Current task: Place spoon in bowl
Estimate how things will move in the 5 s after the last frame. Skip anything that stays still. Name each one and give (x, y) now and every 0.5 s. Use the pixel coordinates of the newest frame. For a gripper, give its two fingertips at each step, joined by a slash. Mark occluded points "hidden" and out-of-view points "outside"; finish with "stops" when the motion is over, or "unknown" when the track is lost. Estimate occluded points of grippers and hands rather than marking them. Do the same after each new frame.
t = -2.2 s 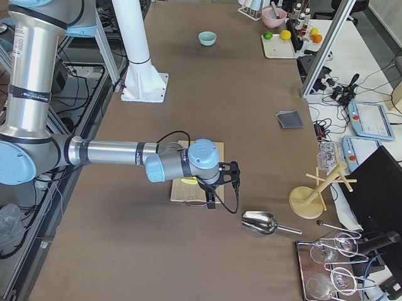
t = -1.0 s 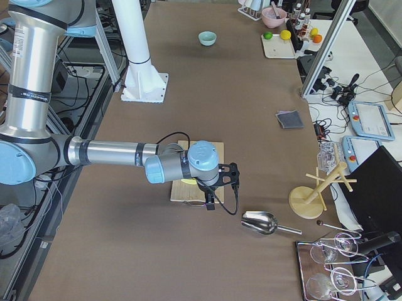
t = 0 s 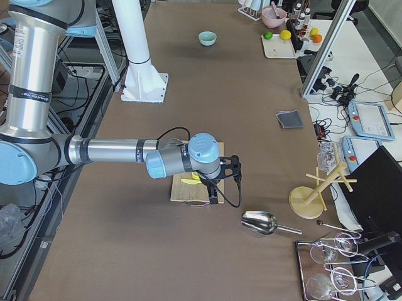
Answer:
mint green bowl: (207, 38) (207, 38) (207, 38) (207, 38) (207, 38) (208, 39) (210, 44) (209, 56) (206, 66) (203, 76) (201, 83)
left gripper: (214, 204)/(214, 201) (214, 202)/(213, 199) (214, 201)/(213, 198) (214, 199)/(213, 196) (214, 199)/(213, 196) (214, 192)/(213, 189) (213, 175)/(212, 172) (208, 160)/(208, 156) (206, 161)/(206, 156) stops
right gripper: outside outside outside (210, 36)/(210, 33) (209, 36)/(209, 33) (210, 36)/(210, 34) (210, 40)/(210, 38) (209, 52)/(209, 50) (206, 61)/(206, 59) (203, 70)/(203, 68) (200, 77)/(200, 75)

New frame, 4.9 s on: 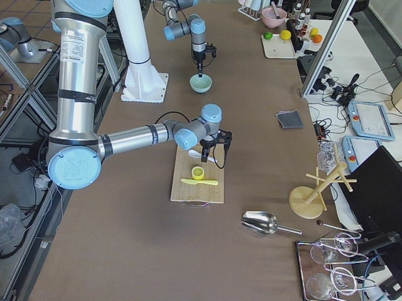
white spoon: (201, 156) (201, 156) (201, 156) (201, 156) (201, 155) (204, 143) (206, 121) (206, 96) (204, 88) (202, 80) (203, 82)
left gripper: (203, 162)/(204, 156) (203, 163)/(204, 156) (202, 163)/(203, 156) (203, 162)/(203, 157) (203, 158)/(204, 155) (207, 145)/(207, 142) (207, 123)/(208, 120) (206, 97)/(207, 94) (204, 89)/(205, 86) (202, 81)/(202, 78) (204, 86)/(204, 83)
right gripper: (200, 77)/(200, 75) (200, 77)/(200, 75) (200, 78)/(200, 75) (202, 75)/(202, 72) (206, 66)/(206, 63) (213, 47)/(213, 44) (218, 29)/(218, 26) (221, 15)/(221, 13) (221, 14)/(221, 11) (222, 13)/(222, 10) (222, 10)/(222, 8)

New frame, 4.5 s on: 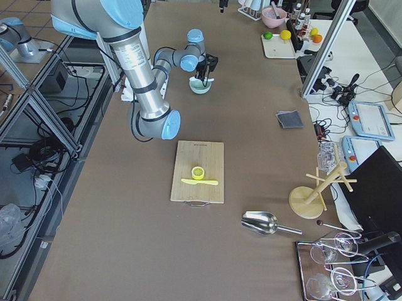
left gripper: (202, 81)/(202, 78) (204, 86)/(204, 83) (205, 91)/(205, 87) (214, 112)/(214, 108) (224, 148)/(224, 145) (228, 187)/(228, 184) (229, 197)/(228, 193) (228, 200)/(227, 197) (225, 203)/(225, 200) (222, 206)/(222, 203) (219, 209)/(219, 206)

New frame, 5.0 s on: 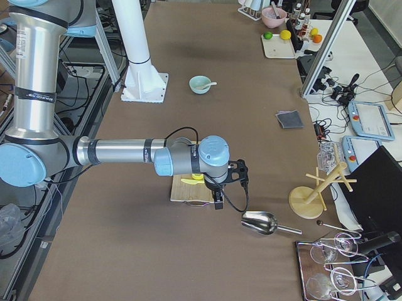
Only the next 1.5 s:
left gripper: (219, 209)/(219, 206) (214, 215)/(214, 212) (209, 220)/(208, 217) (203, 225)/(203, 222)

